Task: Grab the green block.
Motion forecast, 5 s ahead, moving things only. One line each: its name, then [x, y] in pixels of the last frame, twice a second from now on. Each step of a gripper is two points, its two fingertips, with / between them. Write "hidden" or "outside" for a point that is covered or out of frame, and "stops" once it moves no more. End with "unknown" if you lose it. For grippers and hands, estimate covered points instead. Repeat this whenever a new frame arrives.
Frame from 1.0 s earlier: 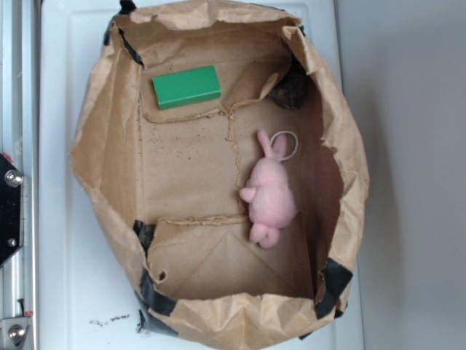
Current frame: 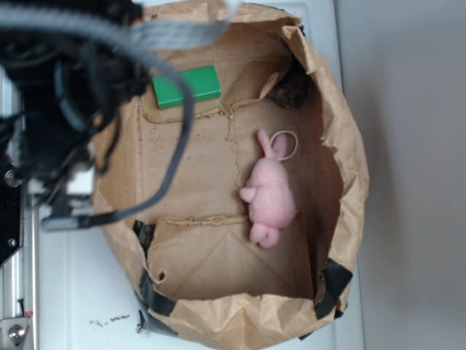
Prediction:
robot gripper: [82, 177]/[82, 73] [142, 159]/[141, 63] [189, 165]/[189, 77] [205, 160]/[205, 76] [206, 155]/[206, 72] [207, 150]/[207, 68] [209, 146]/[206, 65] [196, 151]/[193, 69] [173, 161]/[173, 78] [182, 148]/[184, 69] [182, 137]/[184, 63]

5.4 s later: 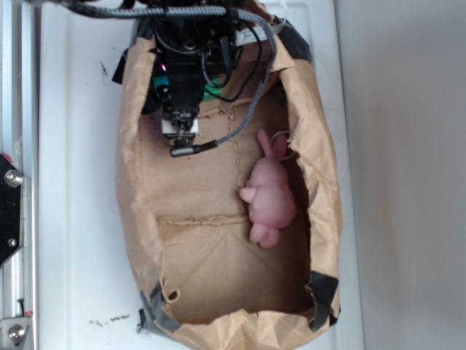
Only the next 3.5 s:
green block: [188, 87] [189, 89] [191, 90] [173, 97] [142, 107] [120, 113] [168, 119] [209, 121]
robot gripper: [181, 128]/[183, 58] [190, 122]/[189, 64] [199, 116]/[194, 70] [185, 120]/[178, 78] [154, 129]/[149, 87] [133, 135]/[129, 91] [183, 140]/[178, 96] [226, 144]/[222, 97]

